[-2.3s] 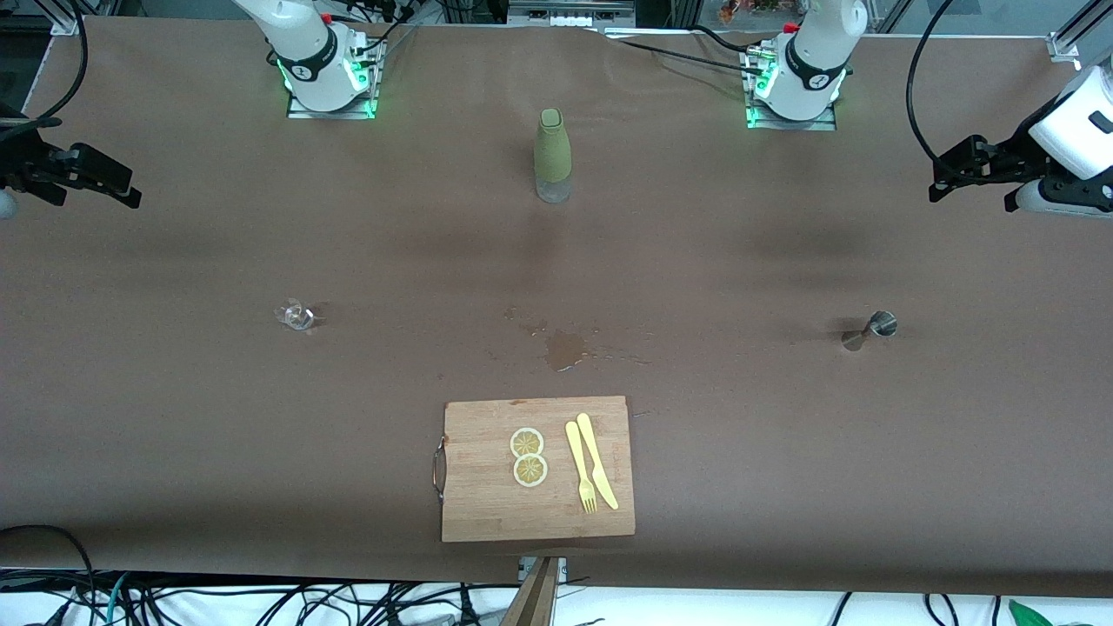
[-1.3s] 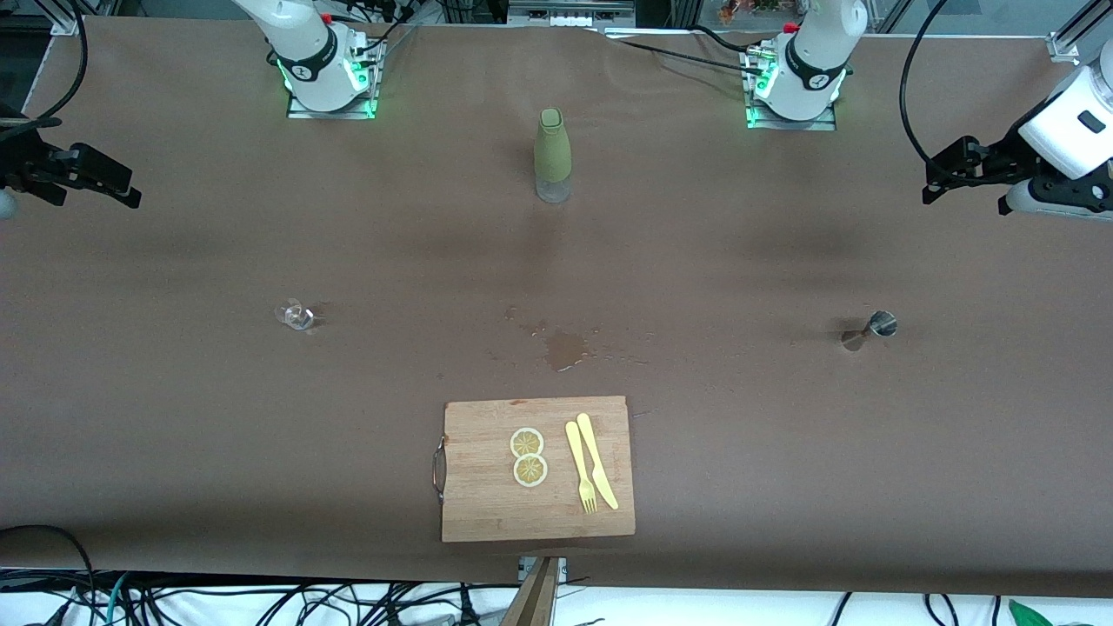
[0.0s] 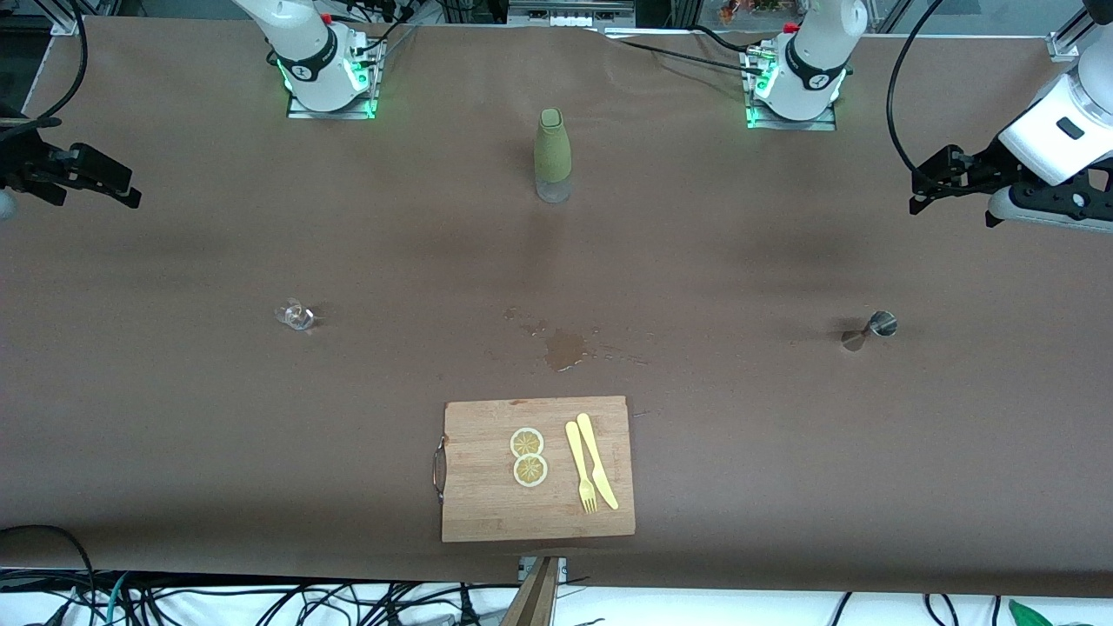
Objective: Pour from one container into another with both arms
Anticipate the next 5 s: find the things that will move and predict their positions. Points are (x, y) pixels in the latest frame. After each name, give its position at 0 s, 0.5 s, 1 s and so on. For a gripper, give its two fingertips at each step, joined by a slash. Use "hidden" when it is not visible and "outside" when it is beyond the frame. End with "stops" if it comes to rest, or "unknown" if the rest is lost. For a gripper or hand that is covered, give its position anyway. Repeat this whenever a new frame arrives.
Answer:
robot's left gripper: (914, 208)/(983, 218) (919, 206)/(988, 216) (935, 204)/(1005, 217) (985, 227)/(1049, 255) (997, 266)/(1034, 310) (967, 288)/(991, 335) (926, 296)/(943, 341) (896, 302)/(912, 345) (878, 306)/(895, 348) (852, 311)/(866, 354) (841, 318)/(855, 357)
robot's right gripper: (64, 199)/(133, 201) (64, 199)/(133, 201) (66, 200)/(135, 202) (85, 216)/(153, 212) (112, 244)/(170, 211) (144, 265)/(178, 218) (181, 297)/(188, 246) (224, 320)/(224, 272) (259, 339)/(261, 294) (275, 344)/(278, 299) (290, 343)/(291, 298)

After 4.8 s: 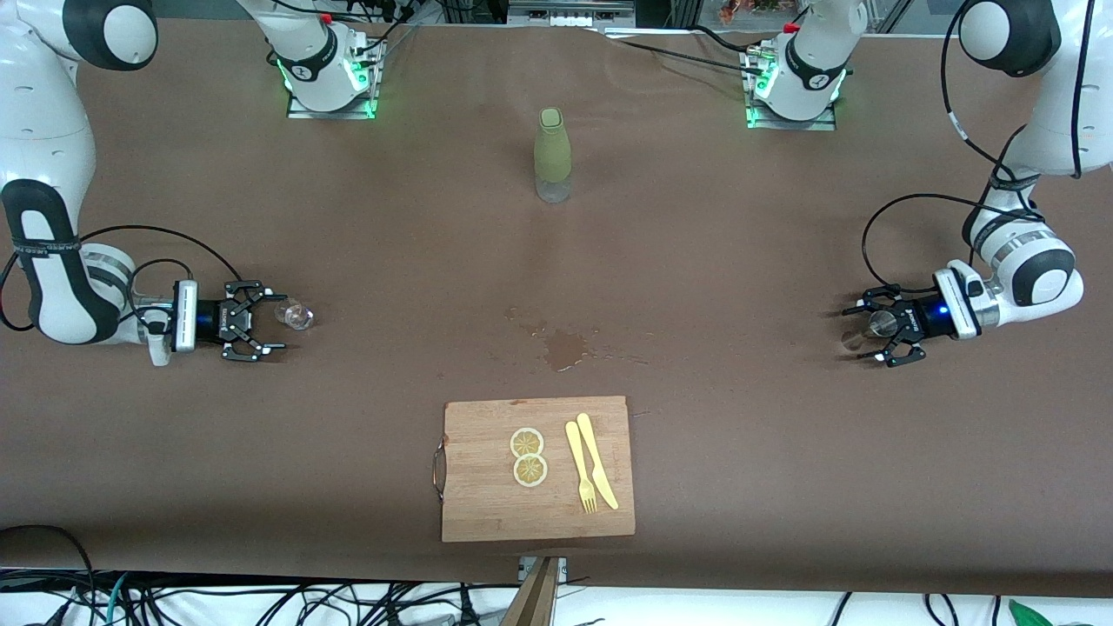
small clear glass cup: (296, 315) (296, 315) (299, 321) (301, 322) (309, 330) (321, 343) (350, 355) (399, 357) (457, 351) (508, 340) hidden
steel jigger: (869, 330) (869, 330) (869, 330) (864, 332) (861, 331) (841, 330) (796, 333) (736, 336) (671, 336) (618, 336) (597, 336)
robot's left gripper: (843, 316)/(857, 357) (840, 320)/(853, 357) (840, 327)/(849, 351) (843, 337)/(844, 342) (844, 338)/(846, 342) (817, 336)/(818, 340) (771, 337)/(771, 341) (707, 344)/(708, 348) (645, 339)/(646, 344) (600, 336)/(600, 340) (577, 334)/(578, 339)
robot's right gripper: (285, 343)/(286, 299) (296, 342)/(296, 298) (304, 335)/(304, 305) (309, 332)/(308, 309) (322, 341)/(320, 318) (334, 354)/(332, 329) (358, 366)/(355, 341) (412, 364)/(411, 337) (456, 360)/(459, 333) (504, 349)/(511, 323) (530, 335)/(539, 311)

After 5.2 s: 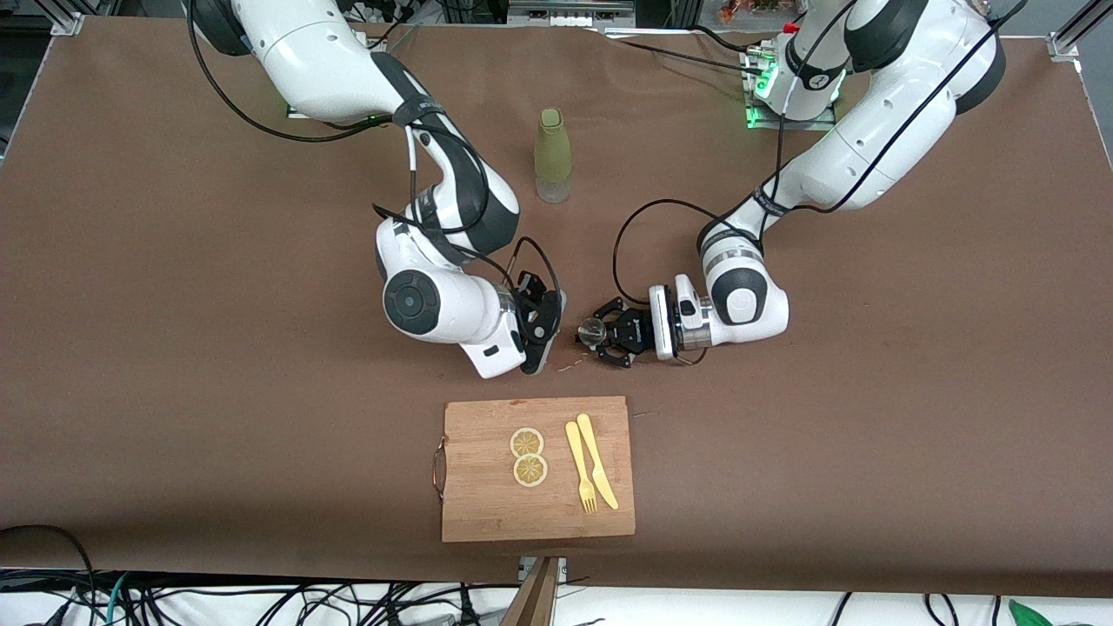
small clear glass cup: hidden hidden hidden hidden hidden hidden hidden hidden (534, 343) (486, 348) (404, 348)
steel jigger: (591, 336) (590, 340) (588, 341) (585, 338) hidden hidden hidden hidden (576, 334) (591, 349) (639, 374)
robot's left gripper: (575, 338)/(575, 342) (574, 343)/(574, 347) (570, 344)/(570, 348) (567, 342)/(567, 346) (560, 336)/(560, 340) (559, 336)/(559, 340) (558, 334)/(558, 338) (557, 334)/(557, 338) (557, 336)/(557, 340) (569, 353)/(569, 357) (616, 379)/(617, 383)
robot's right gripper: (534, 333)/(543, 308) (545, 323)/(553, 298) (546, 320)/(555, 296) (552, 314)/(560, 290) (553, 314)/(562, 290) (554, 317)/(562, 292) (556, 318)/(565, 294) (544, 328)/(555, 304) (533, 342)/(544, 318) (488, 363)/(496, 336) (409, 358)/(408, 330)

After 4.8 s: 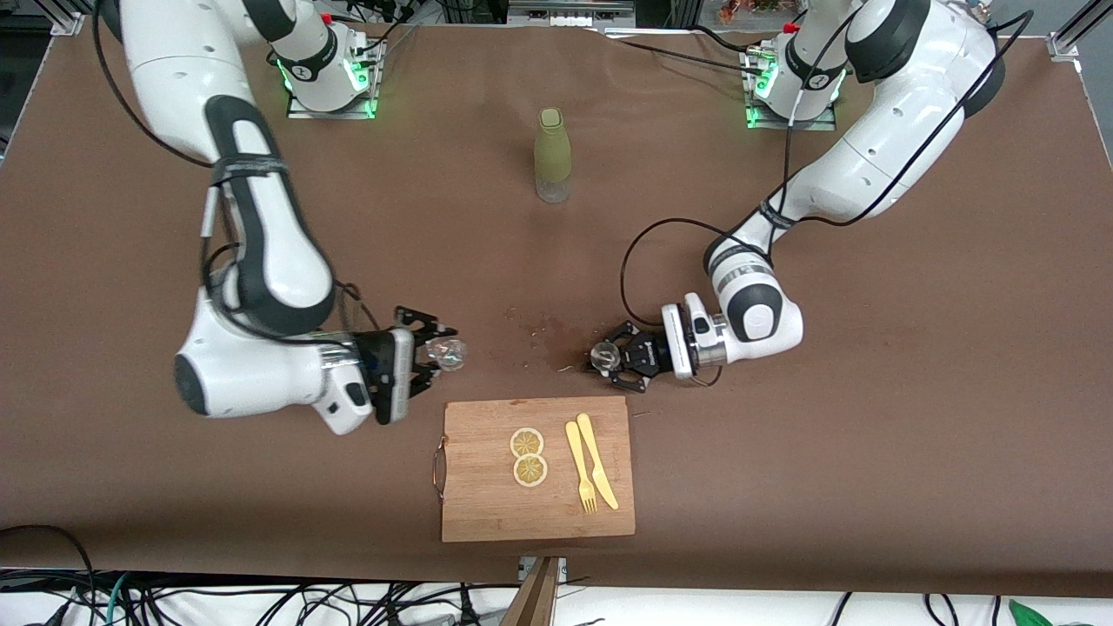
small clear glass cup: (447, 353) (362, 342) (307, 326) (283, 319) (271, 321) stops
steel jigger: (603, 362) (676, 385) (775, 387) (847, 366) (877, 358) (871, 355) (868, 354) (865, 351) (863, 346) (861, 341) (859, 337)
robot's left gripper: (586, 366)/(587, 370) (653, 389)/(654, 393) (748, 390)/(749, 395) (827, 364)/(828, 368) (849, 358)/(850, 362) (846, 355)/(847, 360) (844, 355)/(845, 359) (842, 351)/(843, 355) (836, 345)/(838, 350) (831, 341)/(832, 345) (831, 332)/(837, 354)
robot's right gripper: (450, 361)/(453, 334) (371, 351)/(366, 323) (323, 336)/(315, 311) (295, 327)/(288, 305) (286, 333)/(280, 311) (286, 337)/(278, 307) (263, 340)/(254, 298) (220, 334)/(211, 290) (184, 335)/(178, 288) (157, 337)/(156, 285) (133, 331)/(147, 277)

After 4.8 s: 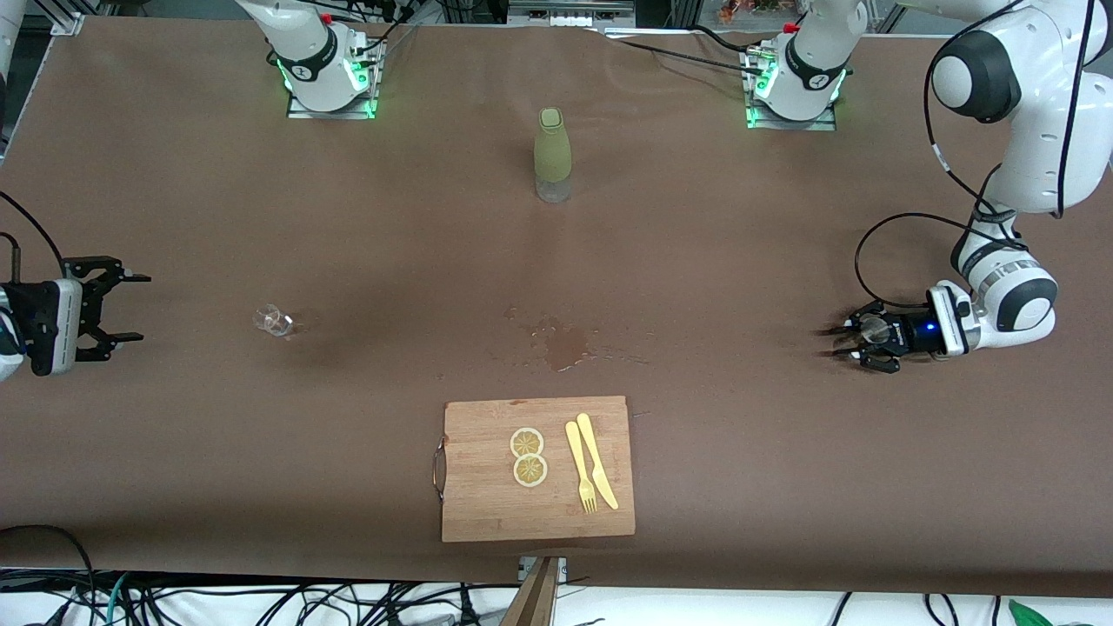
robot's left gripper: (830, 333)/(835, 353) (835, 323)/(846, 362) (861, 319)/(874, 364) (909, 300)/(920, 348) (966, 285)/(979, 336) (977, 281)/(1000, 327) (952, 275)/(1000, 304) (925, 222)/(988, 224) (944, 178)/(1012, 178) stops
robot's right gripper: (138, 333)/(146, 280) (130, 326)/(155, 274) (129, 322)/(164, 274) (134, 319)/(180, 277) (139, 307)/(196, 274) (148, 239)/(211, 221) (103, 176)/(169, 179) (73, 142)/(143, 151) (67, 168)/(136, 177) (61, 178)/(130, 187) (64, 180)/(133, 190)

